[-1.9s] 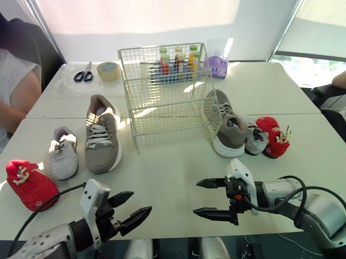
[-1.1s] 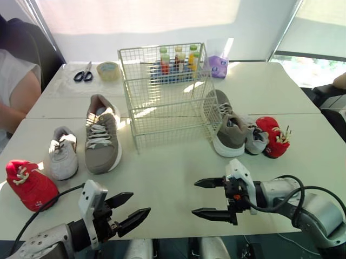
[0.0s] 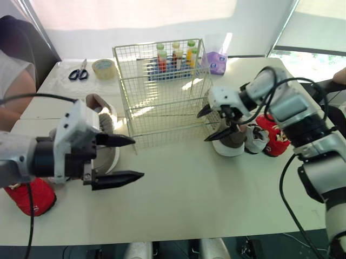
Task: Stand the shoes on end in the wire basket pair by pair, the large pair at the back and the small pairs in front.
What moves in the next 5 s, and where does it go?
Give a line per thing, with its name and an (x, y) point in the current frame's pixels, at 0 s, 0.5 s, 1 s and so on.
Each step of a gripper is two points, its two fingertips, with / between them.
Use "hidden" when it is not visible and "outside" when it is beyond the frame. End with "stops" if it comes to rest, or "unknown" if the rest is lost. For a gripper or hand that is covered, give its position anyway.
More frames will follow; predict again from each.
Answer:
wire basket: (164, 93) (161, 94) (159, 105) (158, 108) (159, 109) (159, 110) (159, 110) (156, 109) (153, 109) (158, 107) (157, 107)
large gray sneaker: (224, 122) (220, 121) (221, 121) (222, 122) (223, 123) (223, 123) (222, 124) (225, 78) (230, 0) (147, 23) (119, 43)
large gray sneaker: (100, 134) (97, 135) (97, 135) (99, 134) (99, 135) (100, 135) (100, 135) (97, 136) (92, 138) (96, 135) (96, 135)
small white shoe: (252, 134) (249, 133) (249, 133) (250, 133) (249, 134) (249, 134) (247, 133) (245, 130) (243, 126) (247, 127) (247, 127)
left gripper: (136, 142)/(144, 174) (129, 155)/(141, 180) (118, 137)/(132, 155) (124, 129)/(138, 148) (156, 130)/(174, 151) (170, 151)/(185, 176) (165, 154)/(181, 180) (132, 103)/(142, 120) (81, 19)/(82, 23) (84, 0)/(89, 11) (82, 32)/(81, 43)
right gripper: (197, 117)/(204, 141) (197, 123)/(196, 130) (190, 142)/(188, 149) (199, 95)/(196, 112) (250, 103)/(230, 110) (246, 121)/(223, 125) (234, 125)/(222, 126) outside outside (192, 7)/(187, 22) (176, 39)/(176, 54)

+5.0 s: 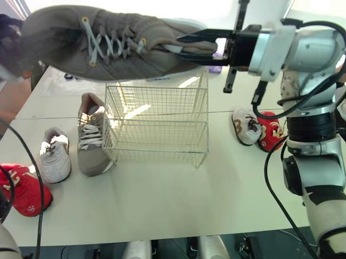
large gray sneaker: (119, 43) (118, 37) (120, 31) (123, 25) (127, 23) (133, 26) (139, 29) (149, 30) (183, 28) (176, 54) (176, 67)
left gripper: (82, 32)/(81, 43) (74, 35)/(78, 49) (84, 35)/(89, 48) (94, 36)/(99, 46) (102, 38)/(107, 47) (107, 42)/(113, 51) (113, 47)/(118, 55) (118, 58)/(125, 66) (117, 89)/(134, 101) (127, 107)/(147, 116) (126, 107)/(146, 114)
right gripper: (176, 39)/(176, 54) (230, 0)/(209, 19) (207, 5)/(189, 16) (184, 10)/(170, 13) (170, 14)/(158, 13) (168, 18)/(156, 16) (167, 21)/(155, 20) (175, 24)/(165, 25) (203, 25)/(192, 35) (198, 33)/(188, 57) (215, 19)/(205, 46)

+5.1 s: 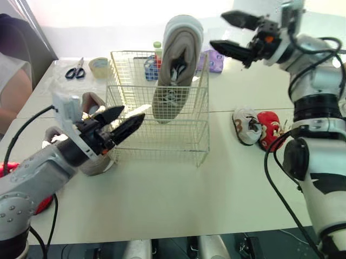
wire basket: (157, 107) (157, 108) (163, 106) stops
large gray sneaker: (177, 68) (177, 69) (184, 68) (184, 68) (184, 69) stops
large gray sneaker: (96, 135) (94, 135) (98, 132) (96, 131) (96, 129) (89, 106) (70, 22) (133, 19) (140, 41) (138, 46) (137, 50)
small white shoe: (56, 155) (56, 155) (60, 152) (60, 151) (61, 150) stops
left gripper: (125, 106)/(145, 113) (66, 93)/(70, 96) (86, 109)/(89, 112) (89, 108)/(93, 112) (99, 116)/(103, 120) (88, 94)/(93, 98) (60, 6)/(71, 14) (113, 5)/(124, 5) (120, 27)/(133, 30) (113, 47)/(135, 54) (111, 52)/(133, 59)
right gripper: (221, 15)/(209, 43) (214, 70)/(223, 107) (196, 138)/(209, 175) (199, 143)/(209, 179) (200, 136)/(207, 171) (207, 117)/(206, 149) (220, 101)/(216, 132) (235, 83)/(227, 111) (235, 80)/(227, 108) (228, 81)/(220, 108) (224, 81)/(216, 106)

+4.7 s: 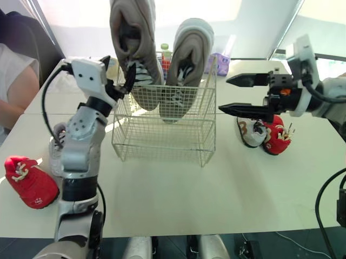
large gray sneaker: (137, 49) (138, 51) (139, 53) (139, 56) (138, 64) (137, 65) (140, 66) (138, 67) (135, 68) (133, 68) (132, 68)
small white shoe: (251, 128) (251, 128) (251, 128) (250, 128) (250, 128) (250, 128) (252, 129) (250, 128) (247, 126) (246, 124) (245, 122)
left gripper: (110, 56)/(135, 63) (111, 50)/(131, 56) (113, 44)/(127, 49) (115, 39)/(123, 42) (102, 59)/(115, 64) (107, 90)/(127, 99) (153, 127)/(168, 138) (165, 141)/(180, 155) (174, 152)/(188, 169) (169, 152)/(183, 167) (165, 151)/(179, 166)
right gripper: (225, 81)/(218, 107) (223, 80)/(215, 106) (220, 80)/(212, 104) (217, 79)/(209, 103) (218, 81)/(209, 104) (240, 91)/(226, 106) (269, 111)/(247, 113) (263, 121)/(241, 122) (258, 127)/(236, 128) (255, 122)/(235, 124) (252, 117)/(234, 120)

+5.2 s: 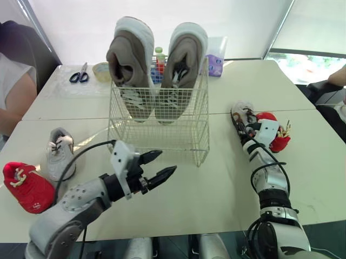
large gray sneaker: (131, 69) (137, 67) (142, 65) (142, 65) (141, 66) stops
small white shoe: (244, 121) (222, 70) (199, 19) (185, 39) (166, 34) (158, 8) (176, 8) (202, 29) (198, 90) (184, 114) (184, 115)
small red shoe: (273, 132) (277, 134) (281, 135) (281, 135) (281, 135) hidden hidden (276, 133) stops
left gripper: (163, 151)/(177, 166) (144, 90)/(151, 100) (124, 29)/(125, 34) (133, 38)/(132, 45) (129, 27)/(128, 38) (121, 19)/(126, 31) (139, 55)/(150, 64) (144, 97)/(159, 108) (147, 120)/(161, 130) (141, 130)/(156, 140) (106, 107)/(125, 114)
right gripper: (250, 115)/(234, 119) (218, 74)/(204, 84) (187, 33)/(174, 49) (190, 35)/(182, 71) (204, 36)/(198, 69) (223, 28)/(215, 37) (225, 11)/(215, 14) (236, 14)/(226, 17) (202, 71)/(199, 90) (190, 76)/(189, 107) (215, 56)/(213, 89)

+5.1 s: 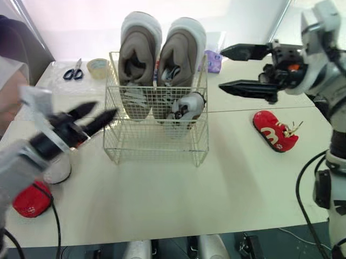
large gray sneaker: (139, 66) (139, 65) (138, 65) (139, 65) (142, 65) (145, 66) (148, 66) (148, 66) (147, 66) stops
small white shoe: (56, 156) (54, 156) (53, 156) (57, 150) (83, 118) (109, 87) (129, 83) (140, 100) (144, 107) stops
left gripper: (98, 102)/(118, 109) (81, 121)/(96, 128) (64, 139)/(73, 147) (54, 149)/(59, 156) (77, 120)/(84, 126) (99, 91)/(108, 95) (116, 91)/(126, 94) (122, 107)/(134, 111) (116, 123)/(135, 127) (128, 130)/(148, 140) (144, 135)/(163, 151)
right gripper: (220, 52)/(218, 86) (213, 80)/(215, 114) (206, 108)/(212, 141) (202, 128)/(210, 161) (208, 117)/(212, 146) (214, 106)/(214, 132) (217, 101)/(214, 125) (214, 103)/(210, 127) (212, 107)/(209, 129) (236, 116)/(227, 133) (266, 128)/(252, 137)

